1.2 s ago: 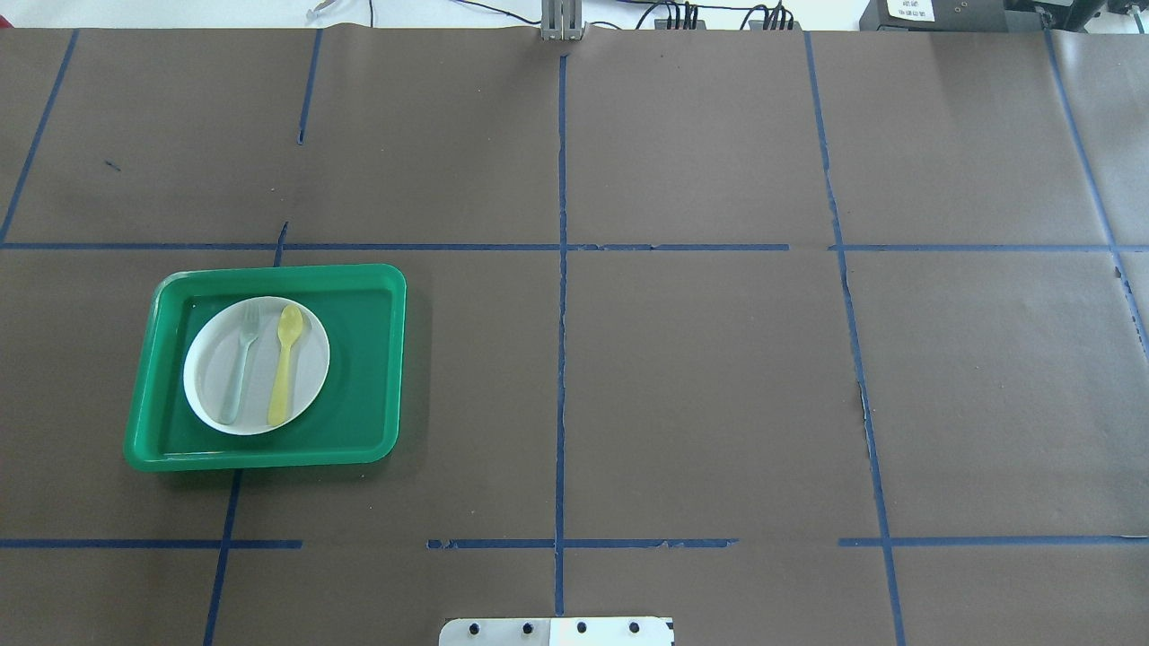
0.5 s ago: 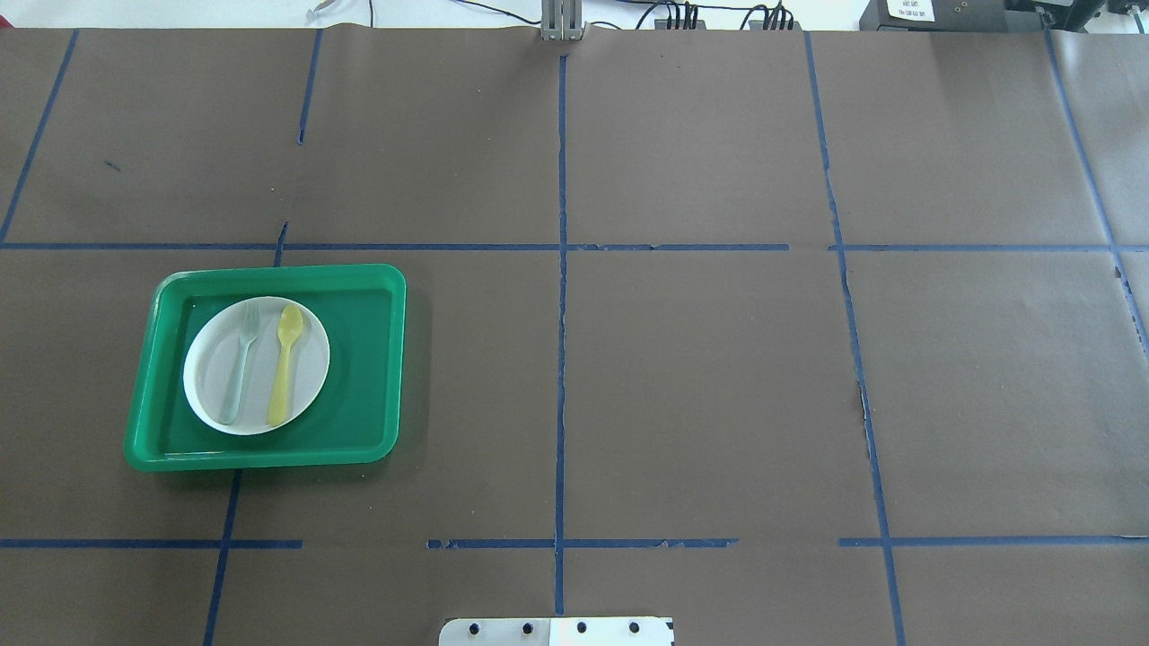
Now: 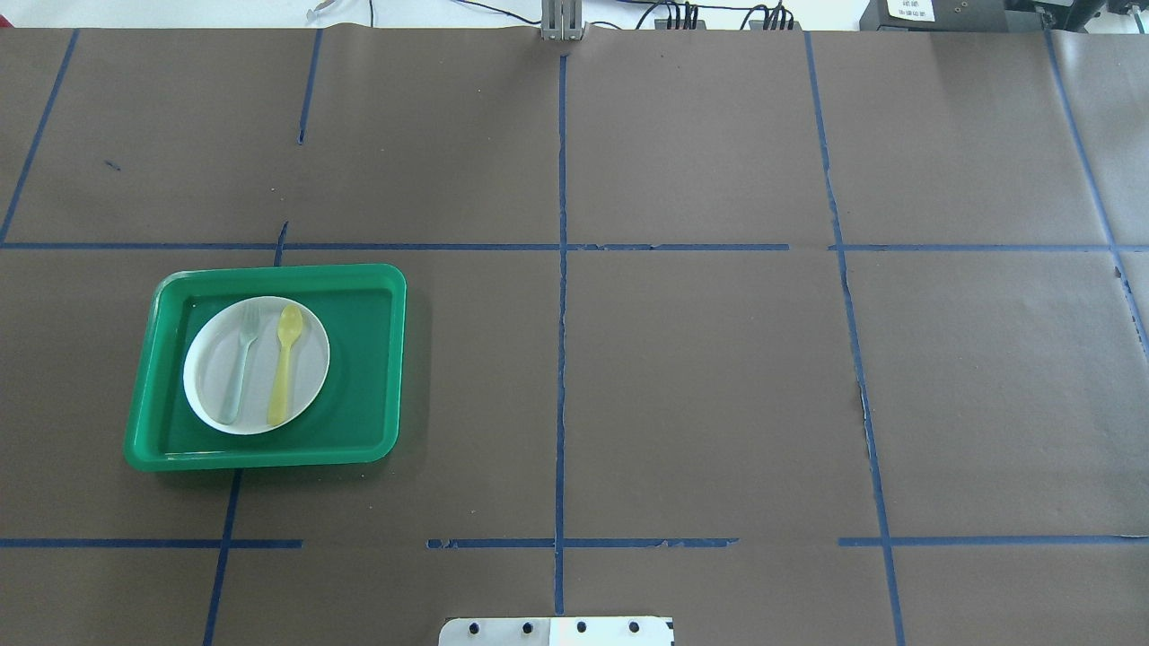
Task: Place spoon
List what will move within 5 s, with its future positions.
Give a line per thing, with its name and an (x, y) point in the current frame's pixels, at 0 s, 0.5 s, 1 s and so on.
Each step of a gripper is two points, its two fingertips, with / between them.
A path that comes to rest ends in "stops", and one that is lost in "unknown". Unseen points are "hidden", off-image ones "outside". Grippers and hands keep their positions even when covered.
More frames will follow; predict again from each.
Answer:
yellow plastic spoon: (285, 361) (285, 361) (285, 361) (285, 361) (285, 361) (286, 361) (287, 361) (311, 351) (346, 353) (356, 359) (356, 359)
robot's left gripper: outside (148, 292)/(218, 289) (238, 321)/(288, 318) (257, 349)/(299, 348) (267, 362)/(299, 362) (270, 365)/(297, 364) (280, 361)/(291, 361) (301, 348)/(313, 347) (342, 358)/(353, 356) (309, 348)/(362, 342) (110, 246)/(187, 255)

